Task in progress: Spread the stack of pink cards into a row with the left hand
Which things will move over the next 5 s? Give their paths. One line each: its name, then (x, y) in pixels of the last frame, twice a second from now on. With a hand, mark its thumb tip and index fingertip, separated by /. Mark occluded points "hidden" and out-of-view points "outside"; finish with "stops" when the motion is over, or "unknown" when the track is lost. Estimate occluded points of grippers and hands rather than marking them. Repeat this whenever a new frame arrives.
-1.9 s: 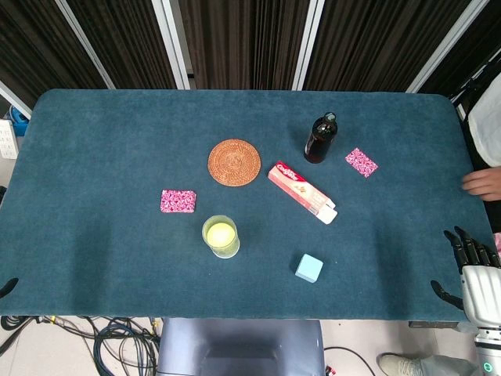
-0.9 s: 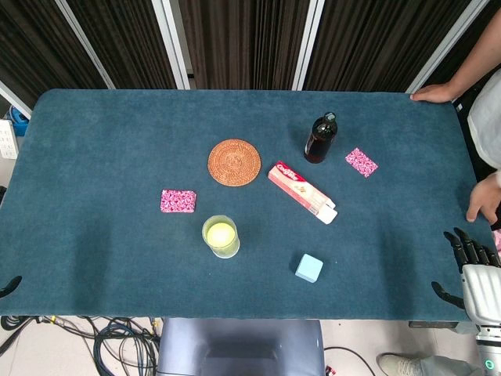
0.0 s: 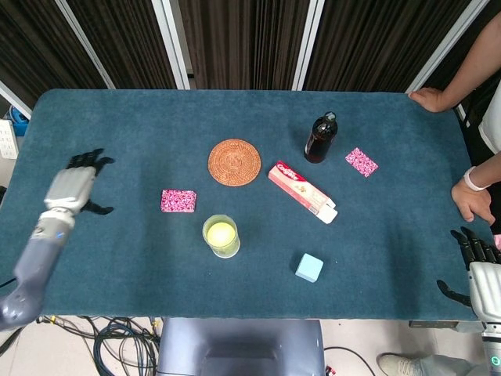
pink patterned cards: (178, 201) (178, 201) (178, 201) (178, 201) (178, 201) (179, 200) (179, 200) (179, 199) (179, 200) (175, 208) (163, 232)
pink patterned cards: (178, 201) (178, 201) (178, 201) (178, 201) (178, 201) (179, 200) (179, 200) (179, 199) (179, 200) (175, 208) (163, 231)
left robot hand: (113, 209)/(114, 161) (162, 216)/(168, 176) (170, 215)/(176, 181) (178, 215)/(183, 185) (177, 215)/(182, 188) (175, 213)/(180, 189) (175, 213)/(180, 189) (175, 212)/(180, 188) (175, 213)/(180, 189) (169, 222)/(175, 196) (158, 245)/(166, 219)

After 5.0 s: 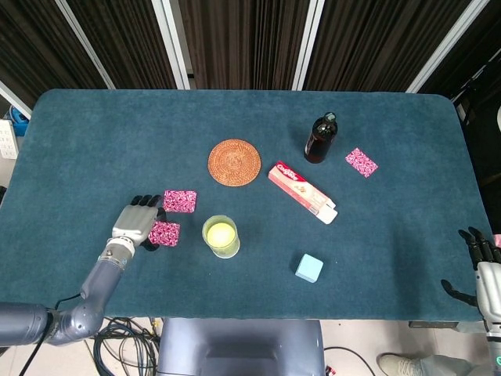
pink patterned cards: (162, 233) (166, 233) (169, 230) (170, 230) (170, 230) (170, 230) (170, 230) (170, 228) (170, 214) (179, 190) (180, 175)
left robot hand: (157, 247)/(165, 220) (161, 248)/(169, 222) (165, 244)/(171, 218) (167, 243)/(172, 218) (166, 243)/(171, 218) (165, 243)/(170, 218) (165, 242)/(170, 217) (165, 242)/(170, 216) (166, 228)/(170, 203) (173, 204)/(177, 179) (175, 188)/(179, 164)
right robot hand: (442, 280)/(459, 230) (444, 280)/(462, 230) (445, 280)/(461, 230) (445, 280)/(462, 230) (445, 280)/(463, 230) (445, 280)/(463, 230) (445, 280)/(463, 230) (445, 280)/(463, 230) (445, 280)/(462, 231) (446, 280)/(464, 231) (452, 279)/(471, 230)
human hand on the left: outside outside outside outside outside outside outside (447, 109)/(433, 102) (407, 147)/(383, 129) (392, 160)/(367, 139) (432, 120)/(418, 113)

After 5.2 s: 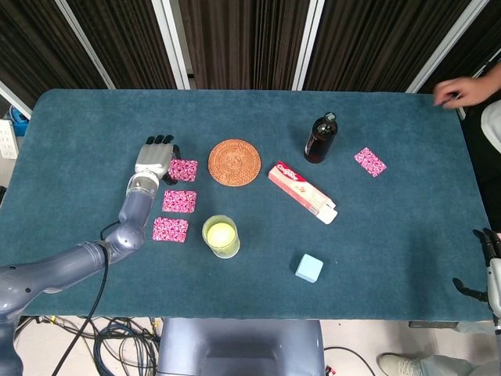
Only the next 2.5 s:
left robot hand: (176, 183)/(179, 159) (176, 184)/(179, 161) (181, 186)/(184, 160) (181, 182)/(185, 152) (138, 184)/(146, 142) (59, 254)/(60, 205)

